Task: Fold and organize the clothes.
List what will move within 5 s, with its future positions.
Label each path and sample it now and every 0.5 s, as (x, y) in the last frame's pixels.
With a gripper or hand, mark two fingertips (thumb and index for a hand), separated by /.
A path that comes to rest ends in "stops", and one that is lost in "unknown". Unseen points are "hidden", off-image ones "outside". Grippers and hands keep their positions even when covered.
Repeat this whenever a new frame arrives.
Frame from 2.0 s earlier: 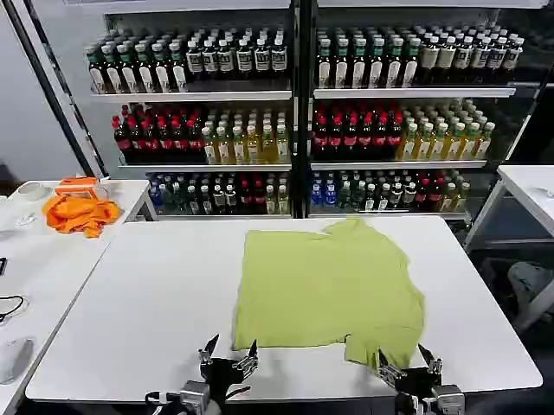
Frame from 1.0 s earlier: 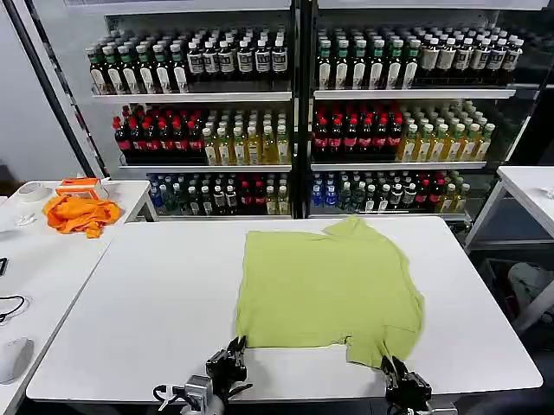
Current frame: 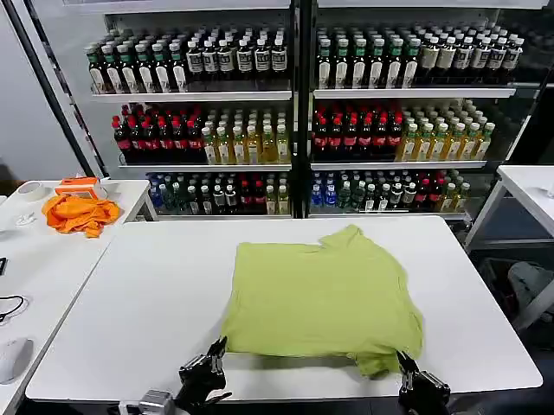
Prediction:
lime green T-shirt: (324, 300) (322, 291) (320, 287) (321, 285) (321, 285) (321, 285) (321, 286) (321, 296) (318, 314) (317, 320) (316, 320)
white computer mouse: (13, 361) (13, 361) (13, 361) (13, 361) (17, 356) (22, 352) (21, 351) (15, 347) (16, 350) stops
human hand: outside outside outside (2, 353)/(22, 342) (6, 343)/(25, 337) (15, 335)/(35, 333) (12, 330)/(35, 332) (5, 333)/(28, 332) (3, 338)/(26, 334) stops
robot's left gripper: (225, 341)/(226, 341) (222, 331)/(223, 331) (228, 317)/(228, 317) (217, 298)/(246, 303) (213, 299)/(241, 303) (234, 316)/(235, 316) (236, 322)/(237, 322) (232, 328)/(233, 328) (220, 349)/(235, 352) (195, 339)/(228, 345) (196, 301)/(225, 305)
robot's right gripper: (405, 345)/(405, 345) (400, 317)/(400, 317) (386, 296)/(386, 296) (363, 296)/(392, 289) (383, 306)/(414, 300) (415, 320)/(415, 320) (410, 325)/(410, 325) (412, 333)/(412, 333) (395, 353)/(428, 349) (398, 327)/(432, 322) (374, 279)/(402, 276)

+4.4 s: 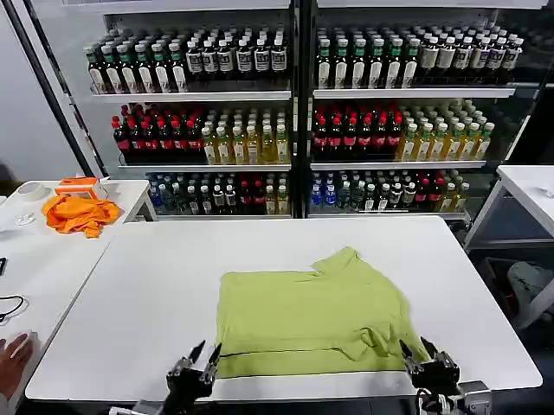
lime green T-shirt: (317, 320) (316, 320) (315, 321) (314, 321) (310, 322) (310, 324) (313, 326) (317, 331) (321, 339) stops
robot's left gripper: (199, 345)/(232, 352) (193, 309)/(223, 313) (207, 279)/(234, 282) (219, 273)/(232, 274) (232, 278)/(233, 278) (233, 277)/(233, 277) (233, 272)/(234, 272) (238, 292)/(239, 292) (237, 320)/(238, 320) (220, 322)/(248, 326) (217, 328)/(247, 329)
robot's right gripper: (398, 336)/(432, 331) (380, 288)/(409, 284) (354, 260)/(379, 257) (346, 252)/(356, 251) (347, 252)/(347, 252) (350, 251)/(350, 251) (360, 248)/(360, 248) (383, 267)/(383, 267) (398, 293)/(398, 293) (380, 310)/(410, 307) (384, 320)/(416, 317)

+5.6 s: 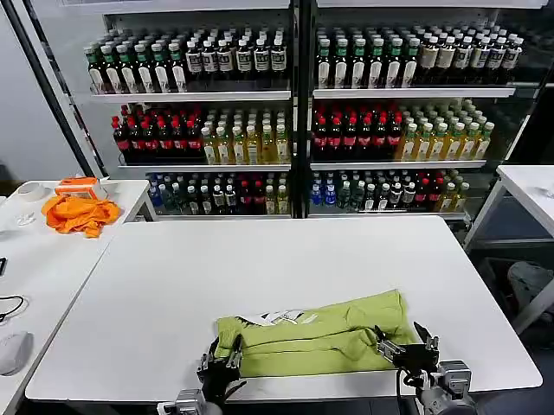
lime green T-shirt: (320, 340) (302, 338) (223, 331) (231, 329) (245, 331) (245, 334) (245, 334) (245, 334) (248, 333) (251, 332) (230, 326)
robot's left gripper: (232, 340)/(232, 340) (218, 328)/(219, 328) (130, 310)/(130, 310) (164, 286)/(164, 286) (234, 307)/(251, 292) (263, 316)/(281, 303) (216, 315)/(239, 306) (195, 325)/(220, 319) (212, 322)/(222, 318) (217, 316)/(218, 316) (213, 309)/(213, 308)
robot's right gripper: (382, 323)/(415, 320) (382, 319)/(415, 316) (382, 313)/(414, 310) (385, 312)/(418, 309) stops

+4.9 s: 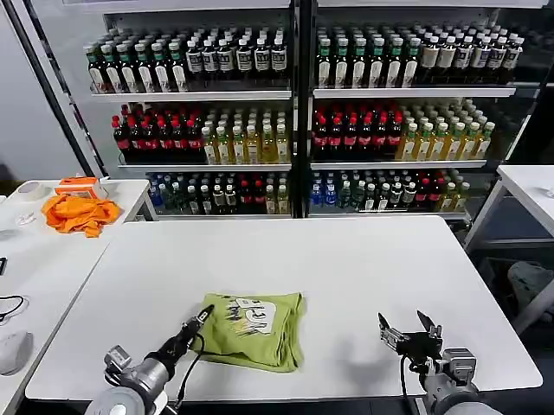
lime green T-shirt: (250, 331) (151, 303) (115, 297) (160, 300) (203, 302) (239, 312) (247, 315) (250, 313) (254, 311) (264, 306) (286, 289)
robot's left gripper: (214, 310)/(215, 309) (165, 289)/(165, 288) (93, 258)/(94, 258) (150, 275)/(150, 275) (213, 282)/(214, 282) (263, 278)/(291, 280) (254, 274)/(280, 272) (208, 279)/(234, 272) (198, 281)/(224, 273) (197, 282)/(223, 274) (199, 285)/(225, 278)
robot's right gripper: (385, 311)/(418, 309) (384, 306)/(416, 304) (385, 304)/(417, 302) (390, 304)/(423, 302) (397, 303)/(429, 301) (391, 300)/(423, 298) (363, 295)/(393, 294) (297, 312)/(324, 310) (289, 305)/(289, 305) (299, 295)/(299, 295) (315, 278)/(326, 278)

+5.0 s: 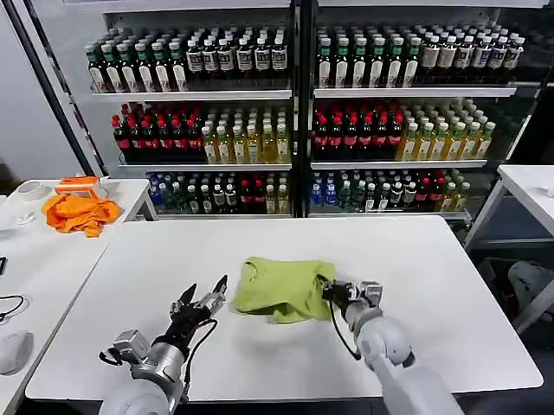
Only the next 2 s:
robot's left gripper: (199, 285)/(225, 278) (201, 285)/(227, 278) (189, 283)/(218, 278) (175, 283)/(208, 281) (169, 291)/(205, 291)
robot's right gripper: (315, 278)/(326, 278) (327, 253)/(352, 249) (350, 260)/(378, 256) (367, 284)/(399, 280) (368, 290)/(402, 285)

